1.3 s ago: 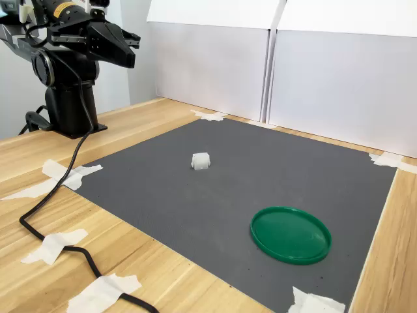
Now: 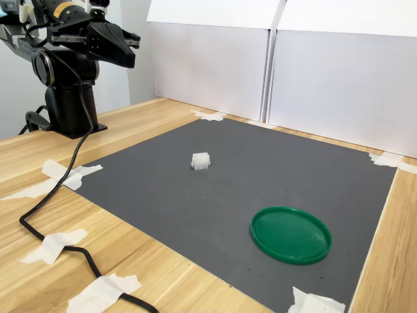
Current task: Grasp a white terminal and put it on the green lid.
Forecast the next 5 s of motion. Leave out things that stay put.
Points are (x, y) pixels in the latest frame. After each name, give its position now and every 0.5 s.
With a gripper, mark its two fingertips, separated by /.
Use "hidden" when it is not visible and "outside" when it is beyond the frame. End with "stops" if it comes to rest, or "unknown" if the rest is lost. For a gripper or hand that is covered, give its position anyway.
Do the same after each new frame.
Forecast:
gripper: (132, 62)/(132, 62) (132, 62)/(132, 62) (132, 63)/(132, 63) (130, 64)/(129, 64) (160, 86)/(133, 96) (188, 94)/(158, 109) (197, 106)/(170, 123) (208, 121)/(187, 139) (207, 143)/(187, 163) (208, 147)/(188, 169) (204, 154)/(194, 165)

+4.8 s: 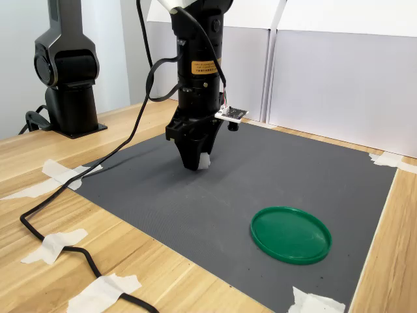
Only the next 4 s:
white terminal block: (201, 161) (201, 161) (218, 149) (262, 185) (276, 203) (283, 217) (286, 223) stops
gripper: (205, 151)/(190, 167) (203, 155)/(195, 164) (218, 144)/(211, 153) (258, 168)/(251, 180) (284, 210)/(278, 225) (285, 207)/(276, 230) (299, 183)/(287, 211) (283, 50)/(283, 50) (165, 32)/(165, 32)

